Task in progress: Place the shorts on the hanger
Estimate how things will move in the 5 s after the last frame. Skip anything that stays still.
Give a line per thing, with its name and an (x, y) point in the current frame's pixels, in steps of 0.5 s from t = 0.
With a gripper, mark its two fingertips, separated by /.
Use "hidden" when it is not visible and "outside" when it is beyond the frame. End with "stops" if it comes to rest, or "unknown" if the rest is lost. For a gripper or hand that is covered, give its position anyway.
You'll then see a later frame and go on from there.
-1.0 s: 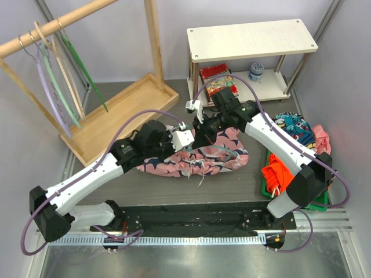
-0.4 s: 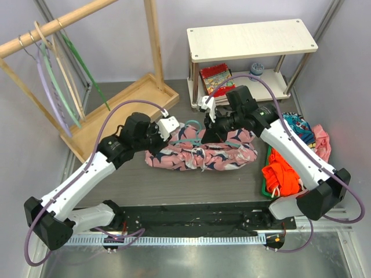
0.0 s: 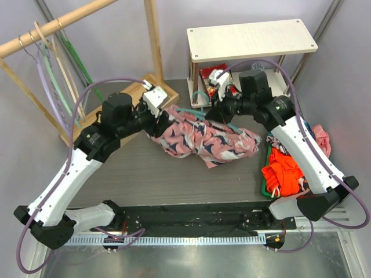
pink patterned shorts: (204, 137) (196, 129) (166, 121) (162, 113) (162, 106) (155, 89) (146, 72) (144, 65) stops
teal hanger: (204, 115) (187, 95) (169, 83) (165, 78) (159, 65) (149, 40) (140, 15) (136, 11) stops
robot's left gripper: (163, 111)/(173, 122) (173, 104)/(184, 111) (182, 105)/(191, 107) (186, 104)/(188, 104) (185, 96)/(185, 96) (174, 61)/(175, 61) (167, 29)/(167, 29) (162, 19)/(162, 19) (160, 25)/(160, 25) (162, 22)/(162, 22) (165, 21)/(165, 21)
robot's right gripper: (206, 116)/(207, 115) (187, 93)/(188, 92) (168, 82)/(169, 82) (164, 82)/(165, 81) (158, 70)/(176, 67) (196, 39)/(220, 38) (207, 42)/(231, 41) (208, 49)/(232, 48) (207, 52)/(231, 51) stops

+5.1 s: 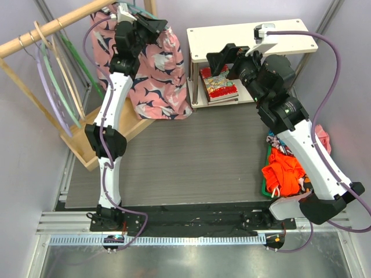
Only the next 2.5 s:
robot's left gripper: (164, 22)/(165, 21) (152, 29)/(160, 17) (151, 35)/(164, 21) (175, 60)/(196, 70) (159, 125)/(174, 140) (148, 139)/(163, 154)
robot's right gripper: (209, 54)/(233, 52) (210, 54)/(234, 52) (219, 54)/(244, 51) (232, 79)/(259, 73) (241, 135)/(264, 125) (247, 148)/(269, 137)

